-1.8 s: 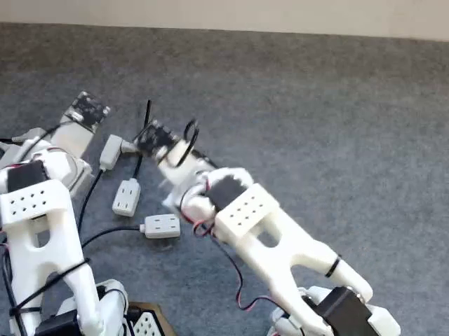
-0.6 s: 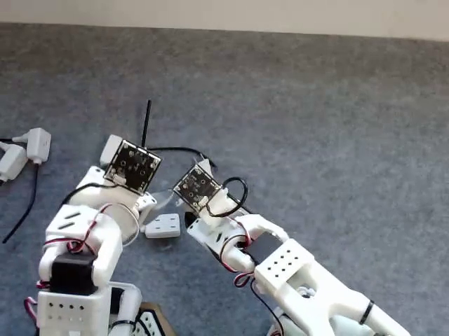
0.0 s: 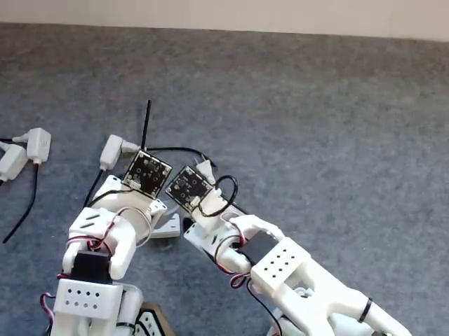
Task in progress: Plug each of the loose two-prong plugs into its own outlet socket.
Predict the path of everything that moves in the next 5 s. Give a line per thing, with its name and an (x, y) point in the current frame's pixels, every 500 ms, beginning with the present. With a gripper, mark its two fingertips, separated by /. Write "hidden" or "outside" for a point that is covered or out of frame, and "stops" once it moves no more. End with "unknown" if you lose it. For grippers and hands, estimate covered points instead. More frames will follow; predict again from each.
white two-prong plug with black cord: (180, 204) (184, 205) (201, 210) (225, 220) (225, 225) hidden hidden (201, 213) hidden hidden hidden
left gripper: (180, 205)/(151, 186) (180, 205)/(152, 187) (172, 196)/(142, 181) (143, 180)/(111, 172) (130, 181)/(97, 175) (123, 181)/(89, 175) (120, 178)/(86, 174) (133, 190)/(98, 179) (161, 190)/(129, 176) (175, 198)/(144, 182) (189, 207)/(159, 187)
right gripper: (184, 225)/(189, 218) (188, 222)/(194, 216) (207, 223)/(213, 216) (236, 232)/(243, 225) (232, 240)/(240, 232) (227, 239)/(236, 230) (225, 238)/(233, 230) (197, 225)/(203, 217) (177, 247)/(182, 239) (184, 241)/(189, 233) (190, 234)/(196, 227)

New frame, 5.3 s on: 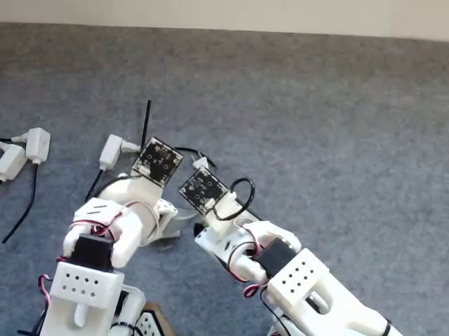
white two-prong plug with black cord: hidden hidden hidden (221, 225) hidden hidden hidden hidden (194, 202) (190, 206) (189, 210)
left gripper: (198, 212)/(168, 190) (178, 197)/(148, 179) (158, 182)/(127, 167) (135, 173)/(103, 161) (106, 171)/(73, 161) (77, 169)/(44, 162) (90, 173)/(58, 163) (114, 178)/(83, 165) (137, 182)/(107, 166) (167, 191)/(140, 172) (185, 197)/(158, 177)
right gripper: (194, 230)/(200, 223) (211, 234)/(217, 227) (227, 238)/(233, 230) (235, 240)/(242, 232) (231, 239)/(238, 232) (227, 239)/(234, 231) (218, 233)/(225, 226) (208, 227)/(214, 219) (198, 220)/(203, 213) (193, 224)/(199, 217) (194, 227)/(199, 220)

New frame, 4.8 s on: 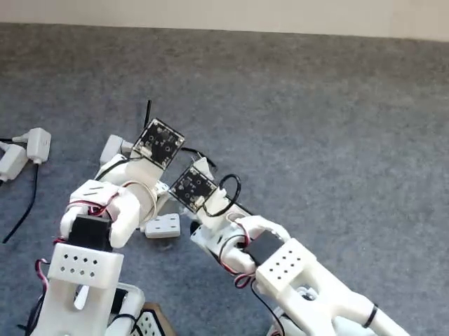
white two-prong plug with black cord: (187, 209) (191, 211) (194, 214) (209, 225) (218, 235) (218, 237) (218, 237) hidden hidden hidden hidden
left gripper: (187, 197)/(160, 176) (183, 198)/(156, 178) (179, 199)/(152, 179) (153, 186)/(123, 172) (126, 183)/(94, 172) (94, 178)/(61, 171) stops
right gripper: (191, 228)/(196, 221) (198, 226)/(204, 219) (205, 224)/(211, 217) (227, 241)/(234, 233) (231, 251)/(239, 242) (224, 253)/(235, 242) (222, 250)/(234, 238) (221, 249)/(233, 237) (220, 247)/(231, 235) stops

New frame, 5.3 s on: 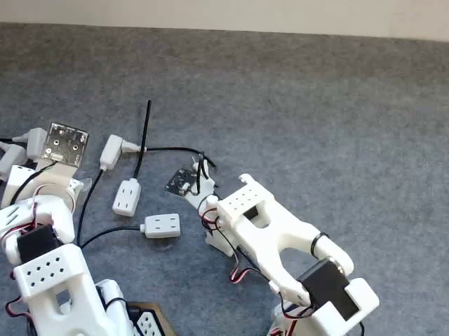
white two-prong plug with black cord: hidden hidden hidden (172, 217) (170, 215) (169, 214) hidden (208, 232) hidden hidden hidden
left gripper: (92, 180)/(59, 174) (93, 183)/(60, 176) (139, 192)/(107, 177) (174, 198)/(143, 178) (172, 195)/(141, 176) (171, 199)/(141, 180) (143, 184)/(109, 171) (127, 184)/(92, 171) (115, 183)/(80, 171) (107, 182)/(72, 171) (113, 184)/(78, 172)
right gripper: (217, 244)/(225, 236) (210, 230)/(218, 222) (191, 232)/(198, 224) (177, 233)/(182, 225) (177, 230)/(182, 223) (175, 223)/(180, 216) (230, 262)/(240, 249) (222, 251)/(233, 238) (212, 249)/(222, 238) (204, 247)/(212, 237) (202, 237)/(209, 228)

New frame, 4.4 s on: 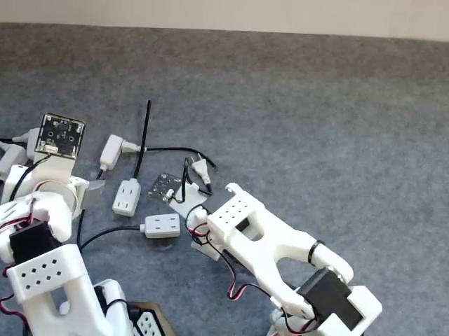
white two-prong plug with black cord: hidden hidden hidden (192, 213) (183, 217) (188, 213) (199, 214) (206, 214) hidden hidden hidden
left gripper: (106, 181)/(71, 171) (112, 183)/(77, 172) (118, 185)/(83, 172) (141, 188)/(107, 172) (173, 193)/(142, 174) (172, 195)/(141, 177) (156, 191)/(123, 175) (130, 189)/(97, 175) (91, 190)/(58, 177) (58, 191)/(25, 179) (49, 191)/(17, 178)
right gripper: (204, 249)/(213, 239) (202, 239)/(210, 230) (200, 230)/(207, 221) (197, 230)/(202, 222) (192, 236)/(197, 228) (195, 231)/(201, 223) (206, 231)/(213, 223) (208, 236)/(214, 227) (195, 247)/(199, 237) (183, 256)/(187, 244) (180, 253)/(184, 242)

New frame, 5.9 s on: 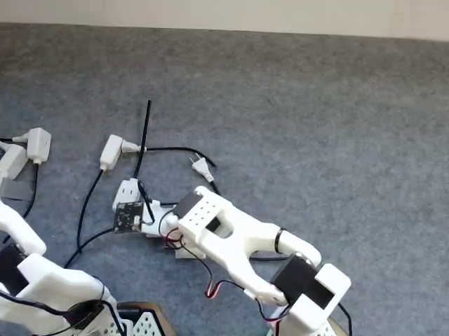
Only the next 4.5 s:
white two-prong plug with black cord: hidden (192, 209) (185, 214) (177, 210) (173, 201) (177, 207) (181, 213) (185, 208) (214, 194) (208, 199)
left gripper: (33, 192)/(2, 175) (77, 189)/(47, 169) (149, 195)/(121, 174) (181, 206)/(152, 185) (185, 213)/(156, 192) (164, 203)/(132, 186) (118, 180)/(83, 170) (76, 161)/(42, 147) (54, 160)/(26, 138) (49, 162)/(23, 138)
right gripper: (175, 249)/(178, 239) (188, 235)/(193, 226) (188, 232)/(193, 224) (184, 228)/(189, 220) (186, 216)/(192, 209) (211, 232)/(220, 219) (245, 250)/(259, 235) (241, 216)/(258, 204) (244, 202)/(256, 194) (221, 220)/(230, 212)

